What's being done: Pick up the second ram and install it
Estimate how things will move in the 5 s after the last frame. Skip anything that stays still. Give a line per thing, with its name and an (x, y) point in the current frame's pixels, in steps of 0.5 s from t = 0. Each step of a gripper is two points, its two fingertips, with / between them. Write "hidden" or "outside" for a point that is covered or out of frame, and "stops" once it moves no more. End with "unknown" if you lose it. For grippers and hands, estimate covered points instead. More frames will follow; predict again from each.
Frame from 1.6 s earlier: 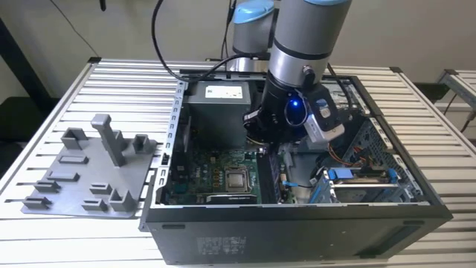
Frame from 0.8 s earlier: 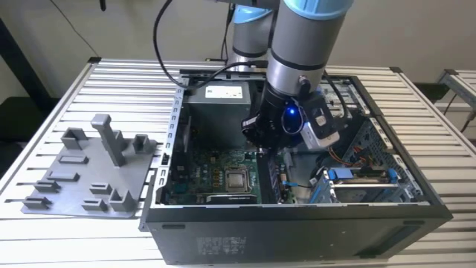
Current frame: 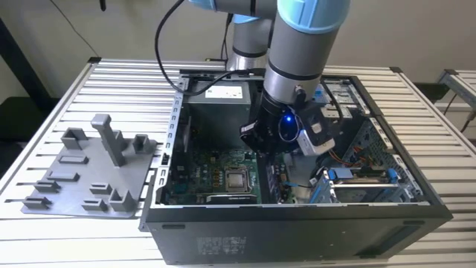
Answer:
gripper: (269, 161)/(267, 161) (269, 163)/(266, 163) (268, 166)/(266, 166) (267, 168)/(265, 168) stops

